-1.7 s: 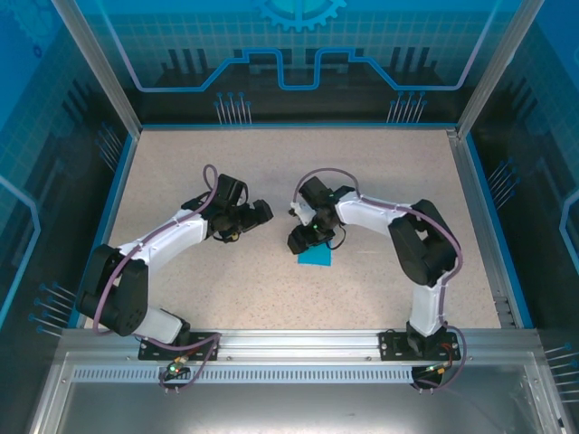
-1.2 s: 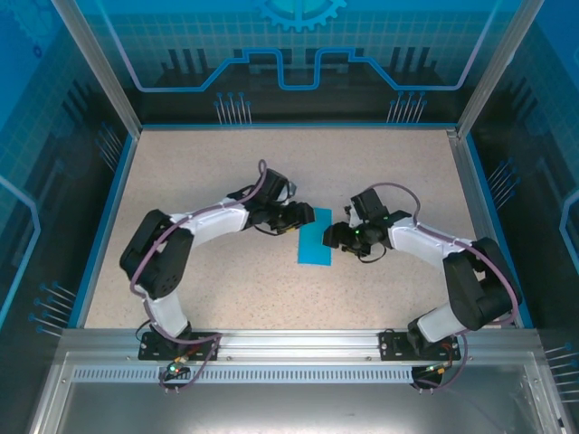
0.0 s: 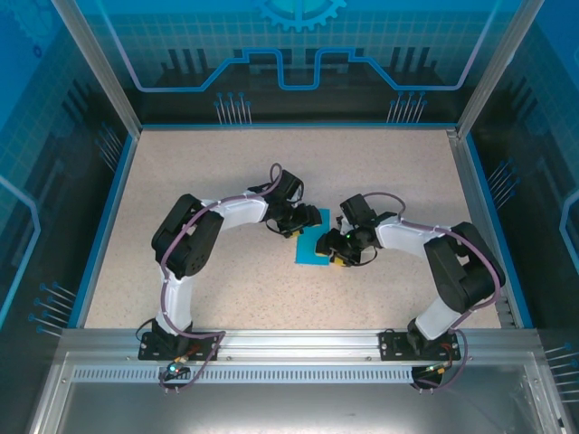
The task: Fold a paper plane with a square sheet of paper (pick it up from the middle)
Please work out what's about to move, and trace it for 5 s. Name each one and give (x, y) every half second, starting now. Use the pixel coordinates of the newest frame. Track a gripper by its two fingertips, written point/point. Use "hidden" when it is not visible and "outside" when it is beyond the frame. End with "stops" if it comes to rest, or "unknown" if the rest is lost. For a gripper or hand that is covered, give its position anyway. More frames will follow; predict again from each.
robot's left gripper: (301, 232)/(317, 225) (301, 232)/(317, 225) (301, 232)/(317, 225) (304, 228)/(318, 221) (300, 230)/(315, 224) (300, 229)/(315, 223) (297, 225)/(311, 219) (288, 237)/(301, 231) stops
robot's right gripper: (318, 254)/(330, 260) (316, 258)/(326, 263) (319, 254)/(323, 256) (327, 263)/(327, 263) (320, 256)/(320, 256) (308, 243)/(308, 243) stops

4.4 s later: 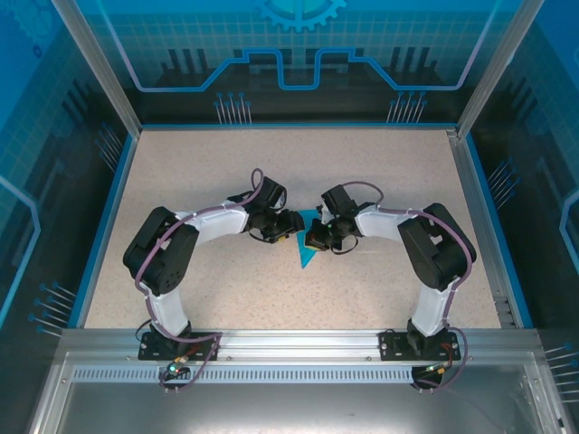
robot's left gripper: (287, 236)/(301, 230) (287, 236)/(301, 229) (280, 233)/(293, 227) (278, 234)/(289, 228) (295, 237)/(299, 235) (300, 239)/(301, 238) (299, 243)/(299, 243) stops
robot's right gripper: (306, 245)/(306, 245) (307, 247)/(307, 247) (300, 243)/(308, 247) (301, 244)/(308, 246) (306, 246)/(306, 246) (306, 246)/(306, 246) (306, 246)/(306, 246) (308, 241)/(308, 241) (316, 242)/(316, 242) (318, 238)/(318, 238) (326, 232)/(326, 232)

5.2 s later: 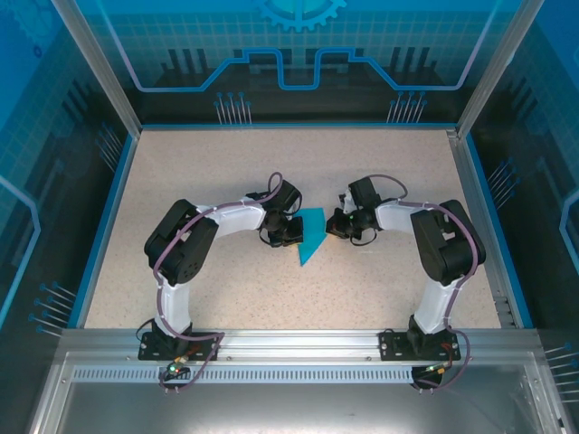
robot's left gripper: (298, 243)/(298, 243) (298, 243)/(298, 243) (298, 243)/(298, 243) (298, 243)/(298, 243) (298, 243)/(298, 243) (298, 243)/(298, 243) (298, 242)/(299, 242) (292, 242)/(303, 240) (306, 252)/(310, 251) (306, 259)/(308, 258) (305, 258)/(305, 258)
robot's right gripper: (327, 231)/(327, 231) (310, 247)/(310, 247) (304, 260)/(304, 260) (303, 261)/(303, 261) (300, 264)/(300, 264) (311, 245)/(311, 245) (313, 241)/(313, 241) (316, 241)/(316, 241) stops

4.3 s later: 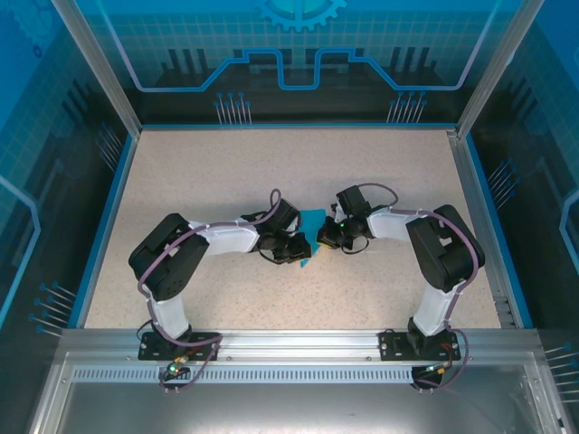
robot's right gripper: (318, 242)/(318, 242) (320, 241)/(320, 241) (313, 236)/(313, 236) (311, 254)/(311, 254) (319, 246)/(319, 246) (337, 225)/(337, 225) (313, 246)/(313, 246) (312, 245)/(312, 245) (311, 245)/(311, 245) (311, 245)/(311, 245) (311, 235)/(316, 238)

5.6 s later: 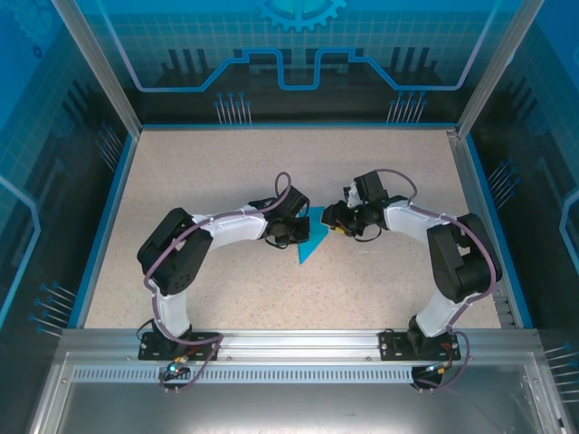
blue sheet of paper: (309, 231) (309, 231) (309, 231) (309, 231) (309, 231) (311, 228) (317, 213) (319, 216) (317, 228) (314, 233) (314, 234)
robot's left gripper: (303, 238)/(304, 238) (299, 240)/(299, 240) (299, 240)/(299, 240) (299, 240)/(299, 240) (299, 240)/(299, 240) (298, 240)/(299, 240) (286, 223)/(297, 221) (279, 227)/(295, 227) (286, 237)/(305, 243) (300, 242)/(311, 251) (306, 244)/(309, 247)
robot's right gripper: (322, 222)/(331, 227) (320, 229)/(329, 234) (319, 230)/(327, 235) (319, 231)/(328, 236) (318, 230)/(325, 234) (316, 236)/(316, 236) (323, 220)/(323, 220) (322, 217)/(322, 217) (317, 229)/(317, 229) (317, 237)/(317, 237) (316, 236)/(316, 236)

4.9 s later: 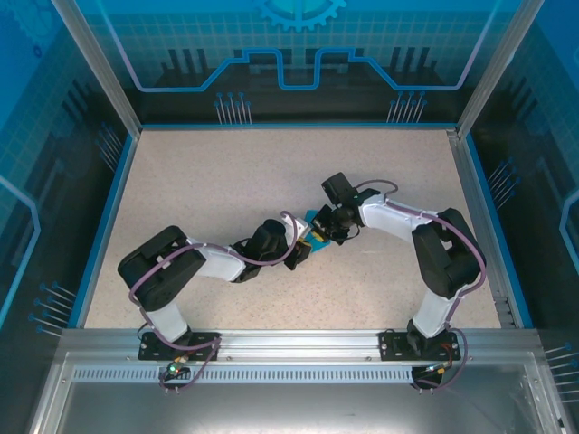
robot's left gripper: (306, 243)/(310, 247) (307, 245)/(308, 246) (306, 246)/(307, 246) (304, 247)/(305, 247) (303, 246)/(304, 246) (295, 246)/(304, 246) (293, 239)/(302, 237) (303, 241)/(308, 240) (304, 244)/(308, 243) stops
robot's right gripper: (316, 236)/(316, 236) (315, 221)/(329, 234) (318, 230)/(328, 237) (316, 230)/(323, 235) (313, 231)/(321, 237) stops

